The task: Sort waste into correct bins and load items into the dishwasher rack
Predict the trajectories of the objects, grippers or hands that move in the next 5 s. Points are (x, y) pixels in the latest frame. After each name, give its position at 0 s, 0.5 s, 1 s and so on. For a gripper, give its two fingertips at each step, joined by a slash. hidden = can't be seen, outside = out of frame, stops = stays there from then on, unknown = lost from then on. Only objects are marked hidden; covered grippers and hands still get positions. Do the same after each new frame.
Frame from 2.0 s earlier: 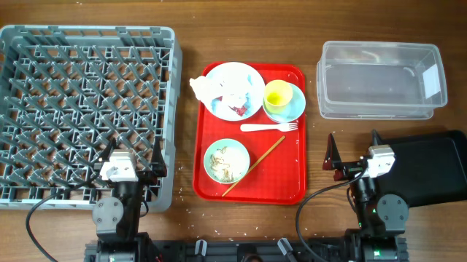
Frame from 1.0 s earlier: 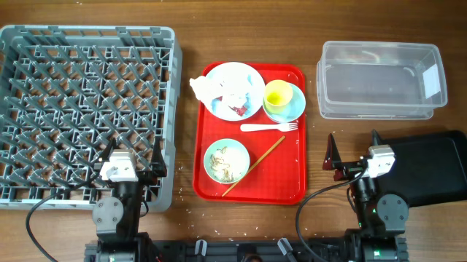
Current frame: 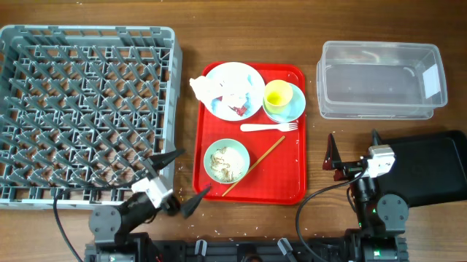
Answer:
crumpled white napkin: (206, 89) (206, 89) (206, 89) (206, 89) (206, 89) (206, 89) (207, 89) (246, 89) (309, 87) (347, 87) (347, 87)
crumpled white napkin: (235, 89) (235, 89) (235, 89) (235, 89) (235, 89) hidden hidden hidden hidden (391, 96) hidden
robot's left gripper: (184, 150)/(208, 184) (184, 149)/(208, 184) (82, 154)/(119, 136) (76, 159)/(111, 138) stops
robot's right gripper: (331, 135)/(371, 131) (331, 135)/(371, 131) (331, 135)/(371, 131) (334, 143)/(316, 142) (286, 72)/(320, 79) (206, 82)/(229, 78) (222, 89)/(239, 88) (242, 70)/(243, 70) (364, 32)/(364, 32) (336, 42)/(367, 54) (209, 100)/(235, 89)

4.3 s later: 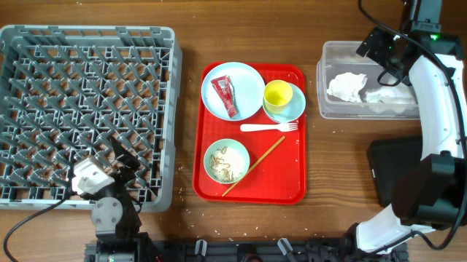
red wrapper: (225, 95) hidden hidden hidden (377, 74) hidden hidden hidden (377, 74) stops
robot's left gripper: (75, 159)/(111, 138) (75, 159)/(111, 138) (75, 159)/(111, 138) (75, 159)/(111, 138) (75, 159)/(111, 138) (75, 159)/(111, 138) (75, 159)/(111, 138) (159, 133)/(183, 149) (261, 83)/(297, 100) (288, 98)/(301, 104) (289, 99)/(293, 101)
robot's right gripper: (366, 48)/(398, 69) (215, 84)/(248, 69) (216, 104)/(229, 100) (325, 41)/(325, 41) (344, 39)/(371, 62) (287, 64)/(321, 74) (358, 69)/(390, 93) (359, 64)/(391, 87) stops

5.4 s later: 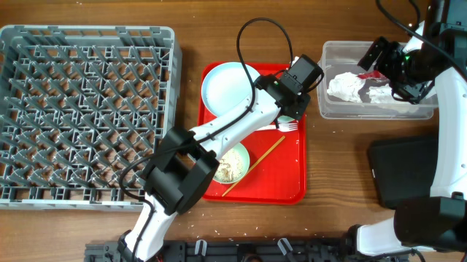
yellow cup: hidden hidden (127, 67) (95, 78) (97, 83) (98, 89) (96, 99) (93, 108) (91, 114) (89, 116) hidden
grey dishwasher rack: (85, 118) (85, 118) (85, 118) (85, 118) (85, 118) (85, 119) (85, 122) (85, 125) stops
robot's left gripper: (292, 101)/(292, 101) (284, 81)/(284, 81) (84, 51)/(84, 51) (85, 69)/(85, 69) (87, 70)/(87, 70) (81, 88)/(82, 84) (52, 102)/(53, 98) (93, 87)/(94, 87) (87, 100)/(87, 100) (67, 88)/(67, 88) (147, 113)/(162, 110)

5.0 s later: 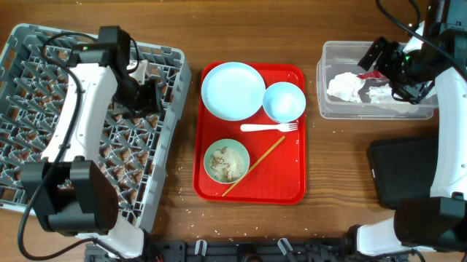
light blue bowl: (284, 103) (284, 103) (284, 103) (284, 103) (284, 103) (283, 102) (252, 95) (176, 79) (101, 62) (98, 54) (89, 64)
light blue plate: (233, 91) (233, 91) (233, 91) (233, 91) (233, 91) (233, 91) (231, 90) (228, 89) (225, 89) stops
robot's left gripper: (147, 113)/(162, 110) (167, 116)/(177, 117) (170, 93)/(173, 93) (160, 76)/(178, 77) (279, 87)/(298, 97) (285, 103)/(297, 114) (294, 112)/(294, 112) (300, 92)/(300, 92) (92, 54)/(92, 54) (98, 38)/(98, 38) (85, 56)/(83, 50)

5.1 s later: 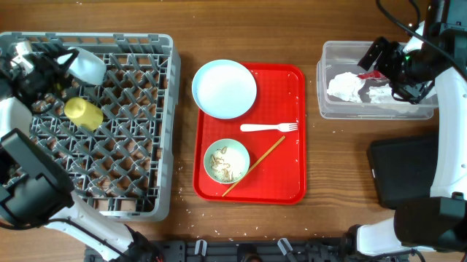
light blue bowl: (86, 66) (84, 81) stops
light blue plate: (224, 89) (224, 89) (224, 89) (224, 89) (224, 89) (224, 89) (224, 89) (220, 87) (227, 86) (204, 63) (153, 66)
robot's left gripper: (79, 60)/(77, 52) (40, 62)/(41, 62) (78, 73)/(78, 73) (72, 71)/(72, 71) (61, 89)/(61, 89) (120, 54)/(144, 36) (244, 82)/(268, 90) (250, 96)/(250, 96) (265, 95)/(265, 95) (205, 51)/(205, 51) (143, 47)/(143, 47)

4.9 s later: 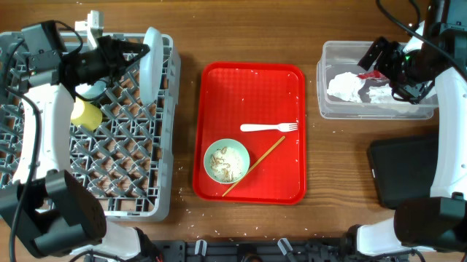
light blue plate: (150, 66) (161, 64) stops
wooden chopstick: (253, 166) (253, 166) (253, 166) (253, 166) (253, 166) (253, 166) (253, 166) (253, 166) (253, 166) (256, 166) (265, 167)
robot's left gripper: (148, 49)/(148, 49) (140, 54)/(145, 43) (152, 76)/(176, 70) (280, 152)/(294, 165) (218, 102)/(256, 111) (97, 122)/(138, 100) (97, 122)/(138, 100) (52, 146)/(82, 107) (28, 172)/(51, 126) stops
robot's right gripper: (359, 64)/(392, 87) (359, 64)/(392, 87) (360, 64)/(392, 87) (359, 64)/(392, 87) (360, 64)/(392, 87) (275, 114)/(309, 121) (202, 160)/(235, 156) (189, 173)/(223, 166) (199, 177)/(217, 167) (208, 179)/(218, 173) (216, 178)/(217, 178)

